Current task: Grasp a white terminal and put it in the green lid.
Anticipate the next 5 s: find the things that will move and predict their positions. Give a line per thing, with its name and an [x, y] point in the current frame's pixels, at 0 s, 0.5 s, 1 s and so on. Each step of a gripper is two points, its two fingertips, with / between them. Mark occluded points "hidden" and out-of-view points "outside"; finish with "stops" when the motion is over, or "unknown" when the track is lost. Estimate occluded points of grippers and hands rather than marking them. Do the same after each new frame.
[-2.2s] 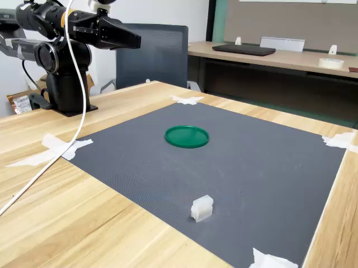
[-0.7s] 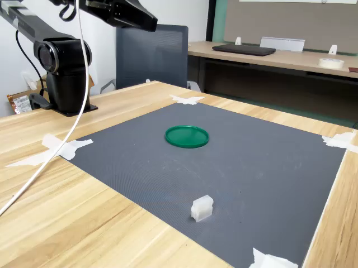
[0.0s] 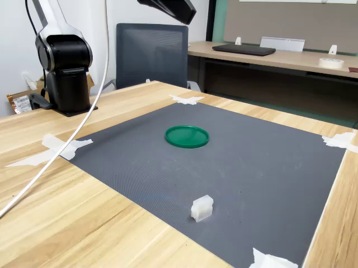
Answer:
black robot gripper: [191, 18]/[194, 17] [204, 48]/[206, 46] [211, 79]/[213, 77] [212, 108]/[215, 104] [197, 123]/[207, 111] [186, 158]/[201, 138] [187, 192]/[194, 165] [191, 204]/[196, 177] [195, 212]/[199, 185] [194, 223]/[197, 197] [194, 221]/[197, 204]

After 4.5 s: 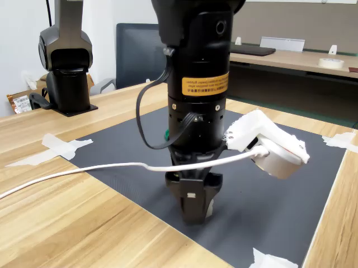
white plastic terminal: [202, 208] [204, 207] [206, 197] [204, 149] [202, 102] [194, 91] [187, 96] [184, 108] [177, 124] [173, 130] [172, 131]
black robot gripper: [194, 223]/[197, 197] [194, 221]/[197, 204] [193, 210]/[196, 201] [193, 163]/[195, 155] [193, 115]/[195, 109] [187, 102]/[189, 98] [181, 105]/[183, 102] [178, 117]/[180, 113] [178, 125]/[175, 119] [197, 114]/[186, 109] [198, 65]/[190, 61]

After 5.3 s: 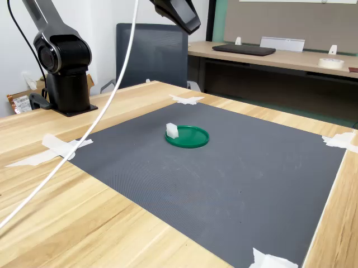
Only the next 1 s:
black robot gripper: [195, 30]/[191, 27] [147, 12]/[150, 10] [129, 56]/[129, 43]

